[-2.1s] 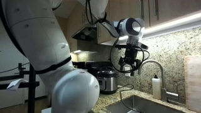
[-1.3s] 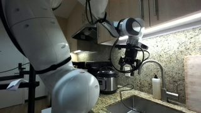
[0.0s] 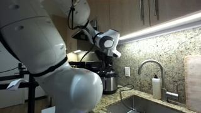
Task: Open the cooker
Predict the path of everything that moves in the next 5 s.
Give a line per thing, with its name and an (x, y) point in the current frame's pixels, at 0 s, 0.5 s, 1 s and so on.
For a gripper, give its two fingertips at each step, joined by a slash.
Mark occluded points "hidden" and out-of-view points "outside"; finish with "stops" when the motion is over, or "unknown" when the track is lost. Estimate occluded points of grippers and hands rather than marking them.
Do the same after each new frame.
gripper: (107, 75)/(103, 70) (103, 67)/(102, 61) (103, 64)/(103, 58) (104, 66)/(103, 60) (106, 68)/(105, 62) (107, 65)/(107, 58) (106, 66)/(106, 59) (106, 64)/(106, 58) (106, 65)/(107, 59) (106, 66)/(109, 60) (106, 67)/(108, 61)

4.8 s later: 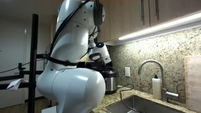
gripper: (107, 68)/(109, 61) (105, 67)/(107, 61) (104, 67)/(106, 61) (100, 67)/(101, 61) (101, 67)/(102, 61) (101, 67)/(102, 61) (102, 67)/(104, 61) (106, 69)/(106, 63) (107, 69)/(107, 64) (107, 68)/(107, 65) (107, 67)/(107, 67)

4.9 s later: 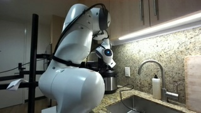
black cooker lid: (107, 72) (106, 72) (106, 72) (106, 72) (105, 71) (105, 69) (104, 68) stops
gripper: (107, 67)/(107, 67) (106, 67)/(106, 67) (105, 67)/(105, 66) (105, 65)/(105, 65) (105, 65)/(105, 64) (104, 66)/(104, 65) (103, 64)/(103, 64) (103, 63)/(103, 62) (103, 61)/(103, 60) (104, 62)/(104, 61) (104, 61)/(104, 61)

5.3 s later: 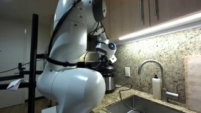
black cooker lid: (105, 68) (105, 68) (106, 67) (105, 66) (108, 67) (113, 67) (117, 68) (119, 68) (124, 69) (132, 69) (146, 68)
gripper: (106, 63)/(106, 63) (106, 63)/(106, 62) (107, 62)/(107, 62) (107, 61)/(107, 61) (107, 60)/(107, 59) (113, 61)/(113, 60) (119, 61)/(120, 61) (120, 61)/(121, 61) (121, 65)/(121, 64) (129, 65)/(129, 65) (145, 59)/(145, 59)

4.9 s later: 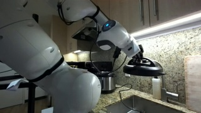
black cooker lid: (143, 68) (165, 67) (188, 65) (197, 64) (198, 64) hidden hidden hidden hidden hidden hidden
gripper: (143, 60)/(143, 59) (163, 56)/(163, 55) (193, 50)/(194, 49) outside outside outside outside outside outside outside outside

